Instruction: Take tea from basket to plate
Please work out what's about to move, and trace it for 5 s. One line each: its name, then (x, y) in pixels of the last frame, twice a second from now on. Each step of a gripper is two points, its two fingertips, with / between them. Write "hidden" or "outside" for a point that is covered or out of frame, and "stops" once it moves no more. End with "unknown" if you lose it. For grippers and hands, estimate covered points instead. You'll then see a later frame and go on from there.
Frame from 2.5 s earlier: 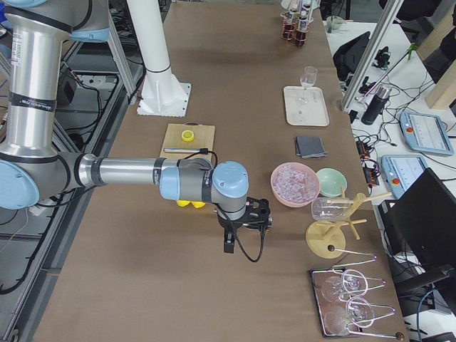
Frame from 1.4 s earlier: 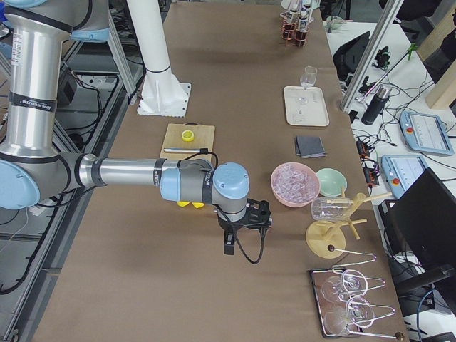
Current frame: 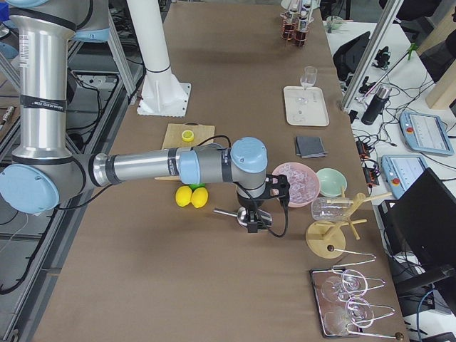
tea bottle with white cap: (301, 30) (301, 30) (301, 30) (301, 30) (301, 29) (301, 29) (297, 32) (293, 34) (289, 36) (275, 56) (261, 75)
copper wire basket: (295, 27) (295, 27) (295, 27) (295, 27) (295, 27) (295, 27) (290, 29) (286, 30) (281, 32) (267, 53) (252, 74)
tea bottle with white cap: (288, 24) (288, 24) (288, 24) (288, 24) (288, 24) (288, 24) (283, 26) (278, 28) (274, 30) (259, 51) (245, 72)
tea bottle with white cap: (301, 21) (301, 21) (301, 21) (301, 21) (301, 21) (301, 21) (297, 23) (293, 25) (289, 26) (275, 47) (262, 67)
robot's left gripper: outside/(243, 2) outside outside outside outside outside outside outside outside (276, 26)/(280, 25) (258, 42)/(262, 41)
robot's right gripper: (251, 203)/(253, 228) (263, 165)/(269, 188) (265, 136)/(276, 155) (262, 119)/(277, 134) (264, 116)/(282, 129) (266, 117)/(285, 127) (257, 97)/(274, 107) (249, 83)/(268, 87) (249, 81)/(267, 84) (246, 78)/(265, 81) (246, 78)/(265, 80)

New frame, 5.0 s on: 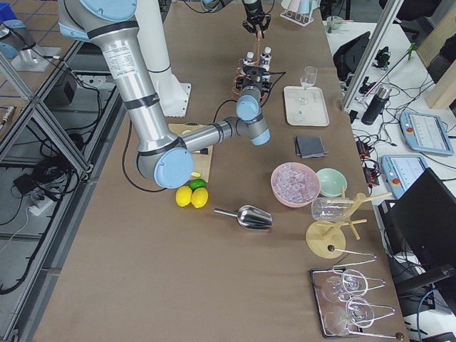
tea bottle with white cap: (261, 74) (252, 80) (252, 81) (252, 81) (251, 81) (251, 82) (251, 82) (251, 82) (251, 80) (251, 79) (256, 73)
copper wire basket: (253, 73) (245, 78) (244, 79) (244, 79) stops
tea bottle with white cap: (246, 71) (238, 77) (238, 78) stops
tea bottle with white cap: (263, 66) (255, 70) (254, 71) stops
robot's left gripper: (259, 41)/(263, 40) (250, 47)/(254, 46) stops
robot's right gripper: (246, 78)/(265, 80) (246, 78)/(265, 81) (247, 77)/(266, 80) (250, 73)/(269, 76) (248, 76)/(266, 79) (243, 77)/(261, 81) (246, 76)/(263, 79) (248, 74)/(264, 77) (251, 73)/(260, 75) (253, 70)/(259, 72) (259, 58)/(266, 59)

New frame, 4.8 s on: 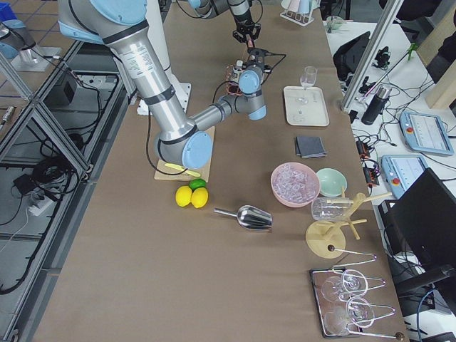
tea bottle with white cap: (252, 78) (266, 63) (284, 65) (303, 77) (323, 90) (318, 95) (309, 99) stops
copper wire basket: (243, 82) (243, 82) (250, 74) (261, 60) (271, 46) (284, 36) (296, 27) stops
tea bottle with white cap: (236, 81) (236, 81) (243, 72) (255, 58) (266, 45) (278, 34) (291, 24) stops
tea bottle with white cap: (253, 73) (253, 73) (260, 66) (271, 53) (282, 41) (293, 32) (304, 23) stops
robot's left gripper: (250, 50)/(254, 49) (249, 50)/(253, 49) (253, 41)/(257, 39) (260, 28)/(264, 27) (276, 13)/(280, 12) outside outside outside outside outside outside
robot's right gripper: (256, 64)/(263, 65) (268, 44)/(274, 45) (292, 40)/(299, 42) (323, 56)/(330, 58) (334, 70)/(339, 73) (323, 78)/(327, 81) (316, 82)/(321, 85) (313, 83)/(318, 86) (313, 83)/(318, 86) (312, 75)/(324, 83) (315, 66)/(331, 75)

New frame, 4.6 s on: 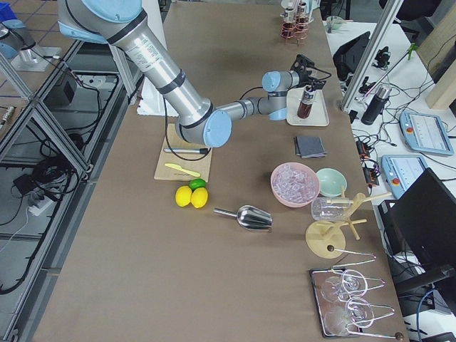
robot's left gripper: outside outside outside/(252, 2) outside/(248, 3) outside/(247, 0) outside outside outside outside stops
robot's right gripper: (313, 73)/(325, 82) (313, 67)/(329, 77) (293, 78)/(307, 92) (277, 100)/(284, 117) (266, 126)/(265, 146) (251, 163)/(246, 183) (232, 208)/(230, 231) (234, 222)/(234, 248) stops

